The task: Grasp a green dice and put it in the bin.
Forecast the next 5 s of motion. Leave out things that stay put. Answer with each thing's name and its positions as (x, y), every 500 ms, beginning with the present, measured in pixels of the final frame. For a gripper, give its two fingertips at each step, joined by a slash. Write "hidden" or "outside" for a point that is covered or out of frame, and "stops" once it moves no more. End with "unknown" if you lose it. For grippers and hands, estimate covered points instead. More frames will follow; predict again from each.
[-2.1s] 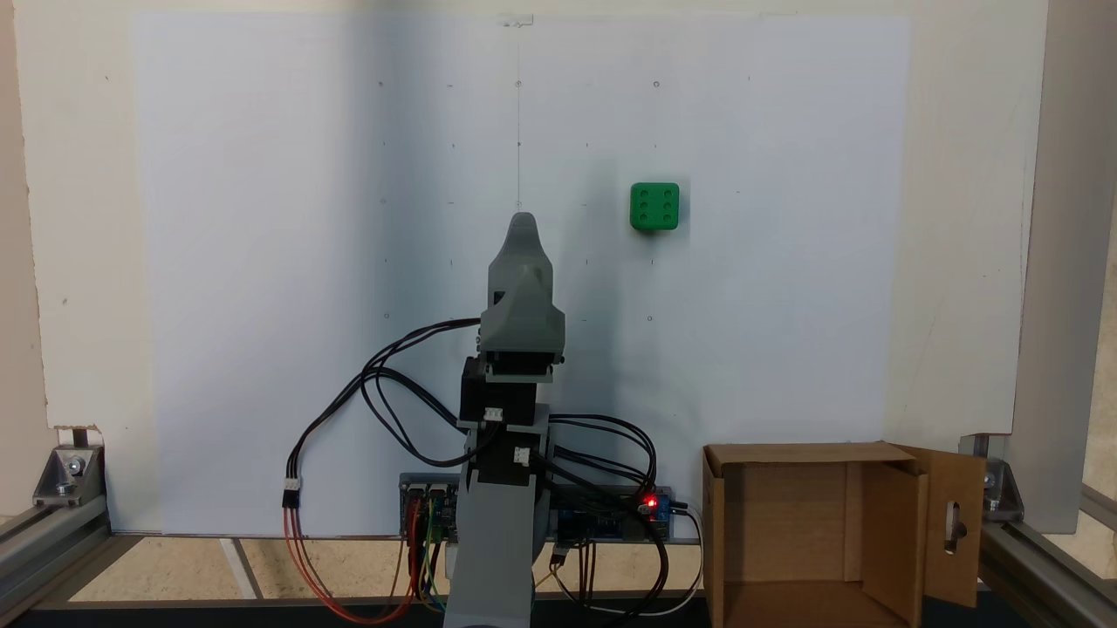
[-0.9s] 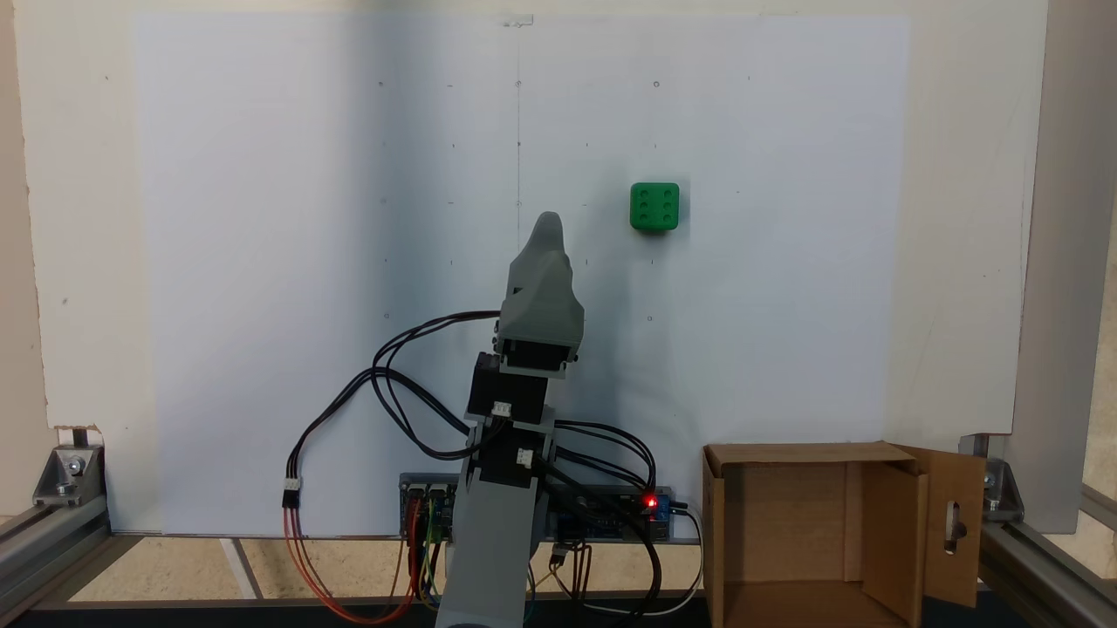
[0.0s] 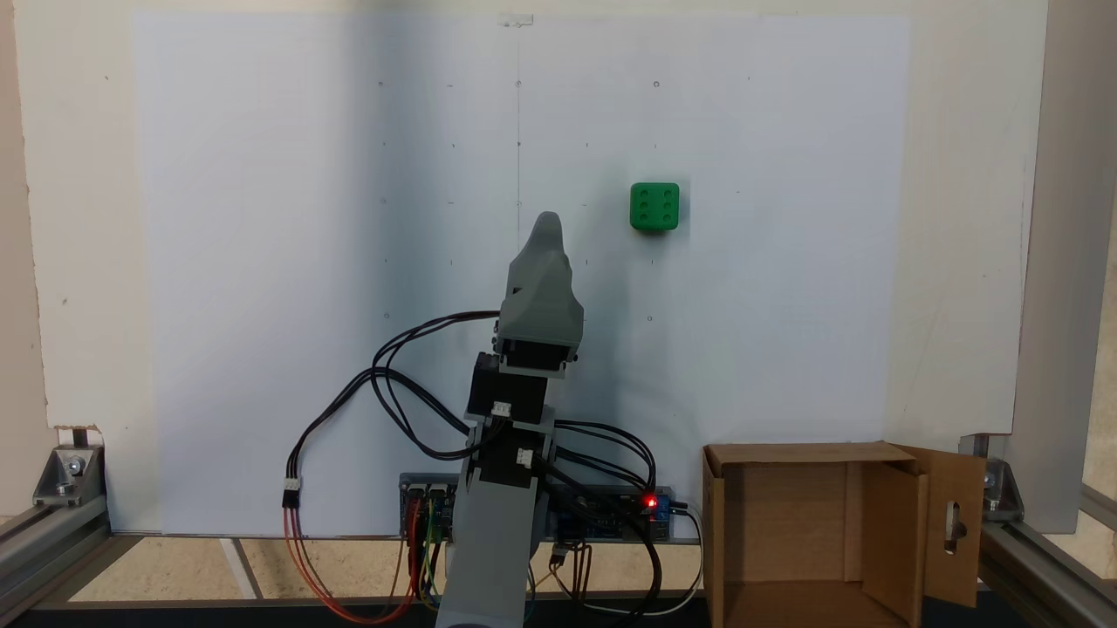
gripper: (532, 322)/(531, 269) (535, 254)/(534, 230) (592, 161)/(578, 173) (693, 158)/(665, 223) (654, 158)/(651, 238) (683, 113)/(677, 195) (671, 105)/(669, 187) (667, 103)/(665, 181) (677, 109)/(673, 184) (665, 111)/(662, 184) (669, 99)/(667, 171)

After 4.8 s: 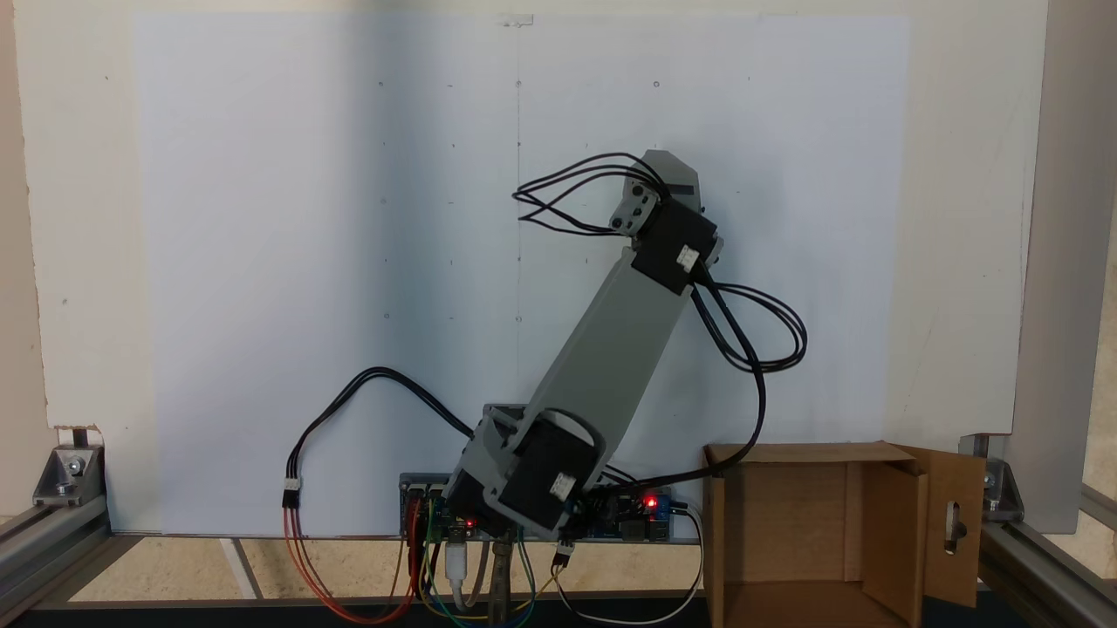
green dice: hidden hidden hidden hidden hidden (733, 309) (795, 435) (840, 507) (843, 501) (821, 502) (812, 502)
gripper: (667, 104)/(664, 177) (668, 98)/(665, 169) (668, 102)/(665, 170) (676, 107)/(673, 167) (658, 148)/(657, 182) (814, 247)/(781, 272) (939, 488)/(892, 484) (939, 537)/(898, 535) (996, 528)/(905, 525) (987, 211)/(882, 237) (549, 81)/(537, 143)

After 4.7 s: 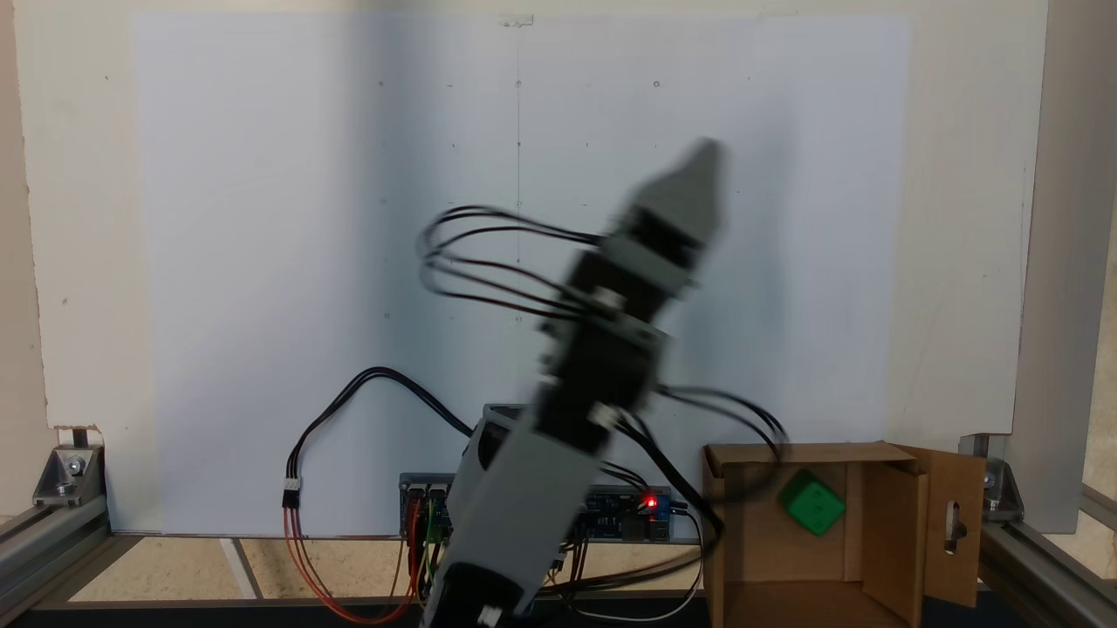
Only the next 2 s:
gripper: (748, 82)/(692, 145) (513, 81)/(509, 129) (504, 173)/(501, 171) (504, 251)/(501, 218) (503, 318)/(501, 265)

